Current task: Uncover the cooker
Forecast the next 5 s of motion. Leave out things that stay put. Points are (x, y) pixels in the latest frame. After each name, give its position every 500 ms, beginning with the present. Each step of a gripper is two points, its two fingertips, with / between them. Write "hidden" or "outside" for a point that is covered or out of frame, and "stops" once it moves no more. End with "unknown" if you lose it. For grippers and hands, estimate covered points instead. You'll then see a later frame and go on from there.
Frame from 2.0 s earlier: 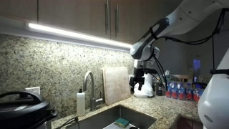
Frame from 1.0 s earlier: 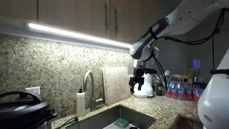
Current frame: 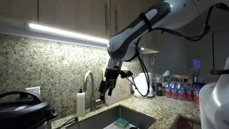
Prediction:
black pressure cooker lid: (21, 109) (21, 109) (21, 109) (21, 109) (21, 109) (21, 109) (21, 109) (22, 109) (22, 109) (23, 109) (24, 103)
gripper: (110, 96)/(102, 100) (83, 84)/(73, 89) (75, 82)/(64, 86) (59, 83)/(46, 90) (42, 86)/(27, 93) (10, 97)/outside (14, 97)/(1, 104) (9, 100)/(1, 104) (12, 98)/(3, 103) (15, 98)/(5, 102) (17, 92)/(8, 96)

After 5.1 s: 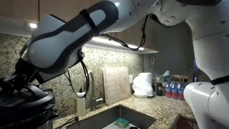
black pressure cooker lid: (24, 102) (25, 106) (24, 106) (20, 104) (12, 99) (13, 96) (13, 107) (2, 108) stops
gripper: (18, 91)/(9, 95) (23, 91)/(16, 94) (24, 91)/(16, 94) (19, 88)/(12, 91) (2, 84)/outside (12, 81)/(5, 84) (16, 72)/(10, 74) (15, 73)/(14, 73) (17, 77)/(16, 78) (23, 85)/(22, 85) (32, 89)/(31, 90)

